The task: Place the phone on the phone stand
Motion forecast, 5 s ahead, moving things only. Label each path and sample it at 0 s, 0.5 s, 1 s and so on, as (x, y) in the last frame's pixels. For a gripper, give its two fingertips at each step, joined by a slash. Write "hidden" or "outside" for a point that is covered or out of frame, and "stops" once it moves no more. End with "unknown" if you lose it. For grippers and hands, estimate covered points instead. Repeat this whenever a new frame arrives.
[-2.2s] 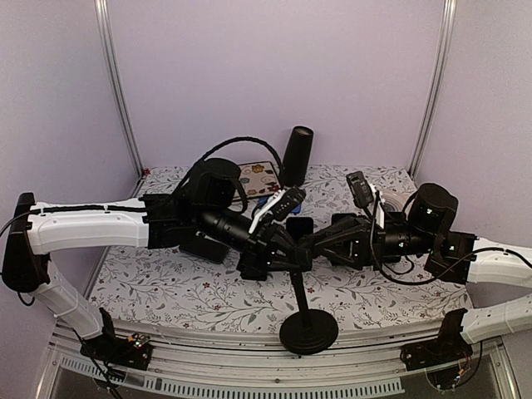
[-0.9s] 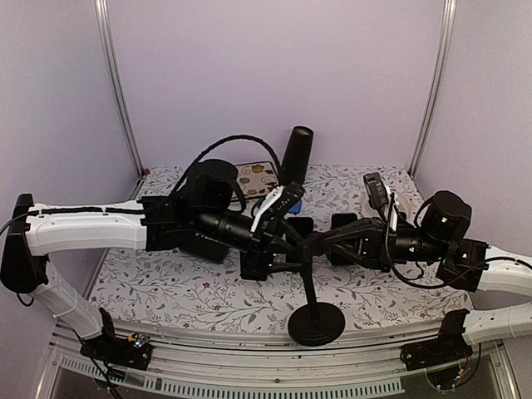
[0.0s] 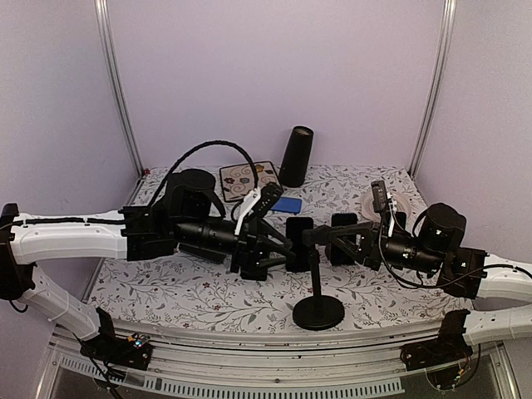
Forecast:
robot's left gripper: (292, 247)/(293, 257) (288, 244)/(290, 254) (287, 239)/(289, 248) (287, 238)/(289, 248) (287, 240)/(289, 250) (283, 235)/(287, 245) (284, 240)/(289, 248) (294, 241)/(299, 247) (303, 242)/(308, 247) (301, 243)/(310, 248) (281, 232)/(293, 236)
robot's right gripper: (330, 235)/(332, 233) (331, 241)/(334, 240) (326, 240)/(330, 238) (324, 240)/(328, 238) (321, 244)/(326, 242) stops

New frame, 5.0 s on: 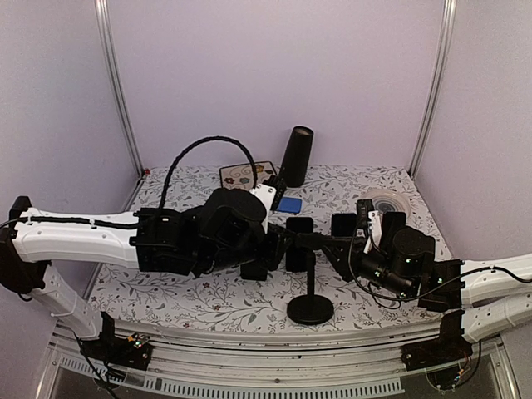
black phone stand with round base: (311, 282) (310, 281) (309, 279) (307, 279) (305, 280) (306, 281) (306, 284) (308, 287) (308, 290) (308, 294) (309, 296)
robot's left gripper: (281, 232)/(293, 237) (287, 242)/(298, 246) (293, 241)/(301, 245) (296, 241)/(298, 242) (297, 243)/(299, 243) (298, 245)/(300, 246) (298, 248)/(300, 249) (296, 252)/(298, 253) (296, 256)/(298, 257) (297, 259)/(300, 259) (299, 259)/(301, 260)
robot's right gripper: (320, 242)/(326, 241) (319, 242)/(325, 241) (317, 242)/(323, 240) (317, 242)/(323, 241) (315, 236)/(336, 234) (326, 245)/(347, 244) (326, 270)/(347, 255) (317, 272)/(340, 239) (310, 275)/(335, 236) (305, 269)/(326, 233) (306, 271)/(318, 244)

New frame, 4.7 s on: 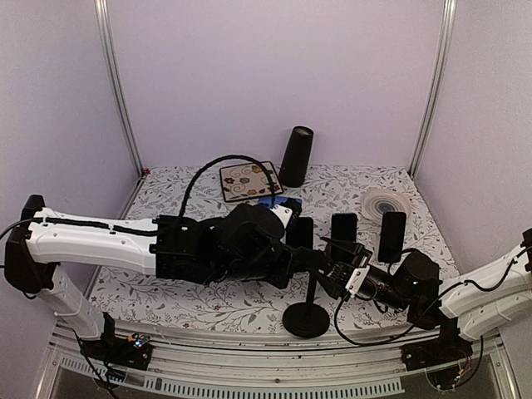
black phone stand with round base: (308, 296) (310, 297) (311, 296) (308, 284) (301, 273) (304, 276) (307, 280) (308, 282) (308, 281) (305, 274) (297, 258)
robot's left gripper: (298, 259)/(300, 260) (301, 260)/(303, 260) (299, 256)/(310, 261) (280, 247)/(297, 255) (298, 264)/(313, 273) (309, 273)/(313, 275) (312, 283)/(315, 286) (312, 280)/(316, 283) (315, 280)/(319, 283) (313, 278)/(317, 281) (291, 261)/(295, 264)
robot's right gripper: (307, 269)/(321, 239) (306, 270)/(315, 248) (309, 266)/(316, 249) (311, 246)/(321, 231) (308, 228)/(319, 214) (311, 228)/(321, 214) (324, 240)/(331, 224) (323, 237)/(329, 222) (324, 234)/(333, 219) (326, 235)/(343, 210) (344, 194)/(362, 179)

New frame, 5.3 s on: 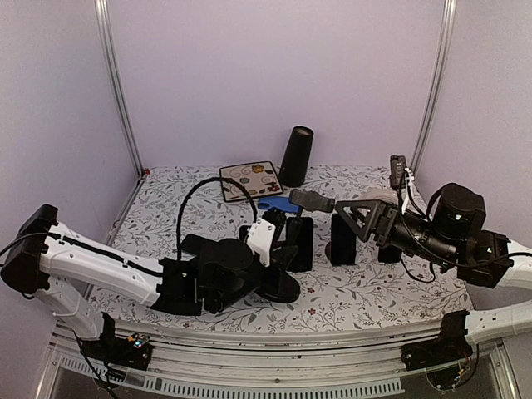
black phone stand with round base: (292, 249) (297, 254) (301, 260) (305, 267) (311, 277) (325, 273) (333, 270) (334, 271) (334, 272) (331, 274) (329, 275)
robot's left gripper: (291, 246)/(295, 249) (298, 252)/(303, 255) (299, 254)/(304, 257) (300, 259)/(305, 262) (307, 256)/(322, 265) (306, 248)/(321, 256) (305, 240)/(319, 247) (298, 242)/(311, 248) (301, 247)/(314, 253) (310, 256)/(323, 264) (310, 258)/(323, 265)
robot's right gripper: (336, 205)/(350, 206) (337, 222)/(348, 226) (342, 220)/(348, 222) (344, 224)/(346, 225) (344, 233)/(347, 233) (352, 231)/(355, 231) (364, 232)/(367, 232) (356, 238)/(359, 238) (346, 245)/(357, 245) (343, 249)/(355, 249) (336, 259)/(348, 259)

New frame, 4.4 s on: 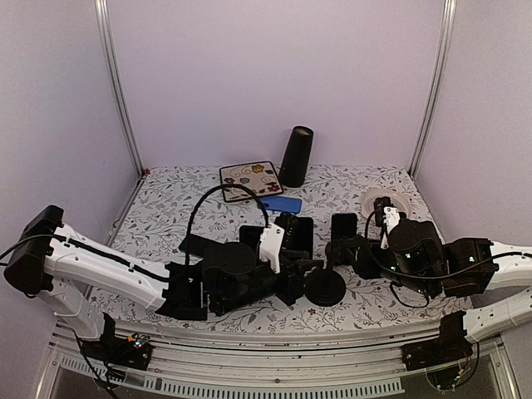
robot's left gripper: (309, 255)/(322, 263) (311, 257)/(323, 265) (309, 258)/(322, 265) (309, 258)/(322, 265) (305, 257)/(318, 264) (271, 225)/(285, 227) (196, 224)/(211, 217) (183, 237)/(211, 226) (191, 240)/(218, 230) (186, 250)/(213, 240) (174, 259)/(202, 248)
robot's right gripper: (344, 247)/(356, 247) (337, 258)/(349, 258) (328, 266)/(342, 265) (337, 268)/(359, 265) (343, 261)/(371, 255) (350, 235)/(382, 229) (347, 215)/(377, 209) (346, 215)/(374, 205) (343, 216)/(372, 203) (342, 217)/(371, 204) (335, 218)/(364, 205)

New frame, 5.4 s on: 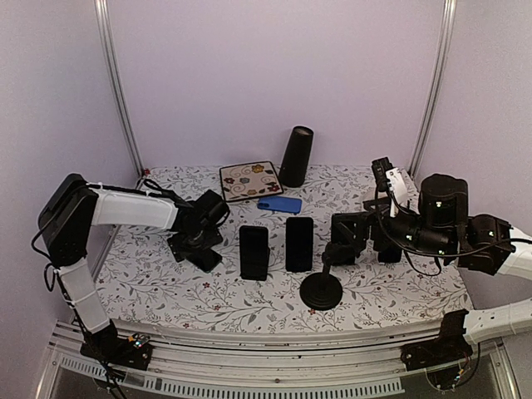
black phone: (199, 254) (199, 254) (199, 254) (203, 253) (208, 252) stops
robot's left gripper: (183, 253)/(211, 240) (184, 260)/(210, 247) (184, 260)/(209, 247) (188, 258)/(208, 248) (196, 255)/(213, 248) (201, 259)/(217, 254) (205, 243)/(221, 240) (208, 227)/(231, 222) (190, 241)/(217, 233) (195, 243)/(221, 236) (196, 242)/(217, 236)
robot's right gripper: (335, 219)/(364, 205) (336, 219)/(365, 205) (344, 221)/(368, 208) (344, 234)/(368, 223) (340, 240)/(365, 233) (336, 227)/(361, 220) (337, 215)/(362, 212) (321, 217)/(346, 214) (326, 217)/(351, 214) (331, 217)/(354, 214) (330, 222)/(352, 219)

